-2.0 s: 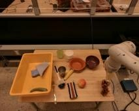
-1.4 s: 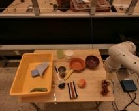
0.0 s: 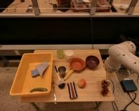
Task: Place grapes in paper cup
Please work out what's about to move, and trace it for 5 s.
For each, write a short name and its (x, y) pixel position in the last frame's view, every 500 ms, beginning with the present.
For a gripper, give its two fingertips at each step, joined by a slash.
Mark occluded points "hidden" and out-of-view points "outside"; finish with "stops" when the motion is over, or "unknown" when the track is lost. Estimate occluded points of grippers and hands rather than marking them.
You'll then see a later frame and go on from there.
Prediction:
robot's right gripper: (107, 79)/(103, 66) (108, 79)/(104, 66) (118, 82)/(112, 69) (125, 83)/(121, 70) (118, 82)/(108, 72) (113, 87)/(101, 80) (120, 88)/(107, 81) (116, 88)/(104, 82) (114, 86)/(102, 80) (111, 86)/(100, 80) (110, 86)/(102, 81)

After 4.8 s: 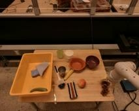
bunch of red grapes: (105, 88) (104, 89) (103, 90) (103, 89) (103, 89) stops
robot's right gripper: (111, 86)/(100, 80) (107, 85)/(104, 83) (100, 88)/(99, 87) (103, 87)/(101, 85) (114, 87)/(104, 79) (114, 89)/(100, 79) (112, 88)/(98, 79) (109, 88)/(97, 79) (105, 86)/(99, 82) (102, 85)/(101, 84) (101, 85)/(101, 84)

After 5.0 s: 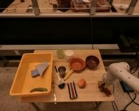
bunch of red grapes: (104, 89) (102, 81) (100, 76) (100, 74) (100, 70) (96, 57) (88, 46) (76, 42) (72, 45) (69, 46) (69, 46)
robot's right gripper: (101, 85)/(101, 84) (103, 79)/(103, 78) (104, 73)/(103, 72) (104, 73)/(103, 72) (103, 69)/(102, 68) (99, 54)/(98, 53) (91, 40)/(90, 40) (78, 40)/(78, 39) (72, 45)/(71, 44) (72, 43)/(71, 42) (71, 43)/(70, 42)

